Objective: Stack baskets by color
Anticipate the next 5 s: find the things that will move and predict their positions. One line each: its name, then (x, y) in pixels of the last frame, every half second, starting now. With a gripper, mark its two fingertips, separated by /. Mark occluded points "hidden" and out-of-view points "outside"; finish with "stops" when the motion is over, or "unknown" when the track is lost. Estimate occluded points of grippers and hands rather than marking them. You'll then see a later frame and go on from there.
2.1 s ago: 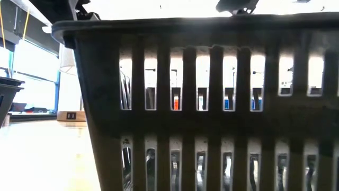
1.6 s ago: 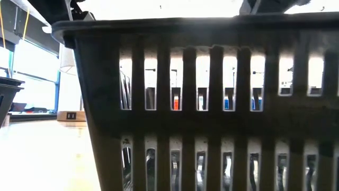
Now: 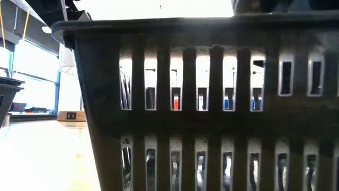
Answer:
black slotted plastic basket: (222, 108) (239, 115) (204, 49) (162, 27) (144, 17) (133, 15) (111, 16) (89, 21) (55, 9) (9, 0) (3, 5)
left gripper: (67, 39)/(76, 51) (67, 39)/(76, 52) (68, 35)/(77, 48) (70, 18)/(80, 32) (70, 9)/(78, 24) (63, 6)/(70, 18) (45, 5)/(51, 13) (19, 12)/(22, 15) outside outside outside
right gripper: (298, 88)/(285, 92) (266, 80)/(264, 83) (251, 34)/(248, 37) (225, 23)/(222, 26) (211, 18)/(209, 21) (198, 18)/(196, 21) (176, 18)/(176, 25) (158, 17)/(163, 34) (153, 14)/(158, 36) (150, 12)/(155, 35) (149, 11)/(154, 34)

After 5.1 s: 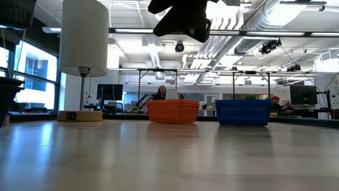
black slotted plastic basket: (3, 5) (1, 28) (1, 47) (1, 67) (1, 83) (1, 92) stops
left gripper: outside outside outside outside outside outside outside outside outside (41, 5)/(57, 18) (43, 12)/(59, 23)
right gripper: (148, 11)/(154, 34) (150, 8)/(155, 32) (150, 8)/(155, 32) (150, 9)/(155, 33) (149, 9)/(154, 33) (153, 6)/(157, 22) (169, 0)/(171, 1) (196, 1)/(195, 6) (234, 5)/(230, 13) (268, 10)/(260, 20) (268, 22)/(260, 31)

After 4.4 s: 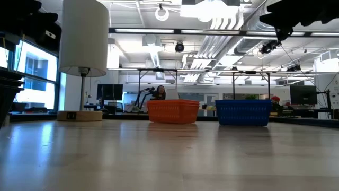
left gripper: (40, 4)/(57, 17) (42, 11)/(58, 22) (44, 18)/(60, 28) (47, 24)/(61, 33) stops
right gripper: (268, 8)/(260, 19) (268, 21)/(260, 29) (268, 33)/(261, 40) (268, 45)/(262, 50) stops

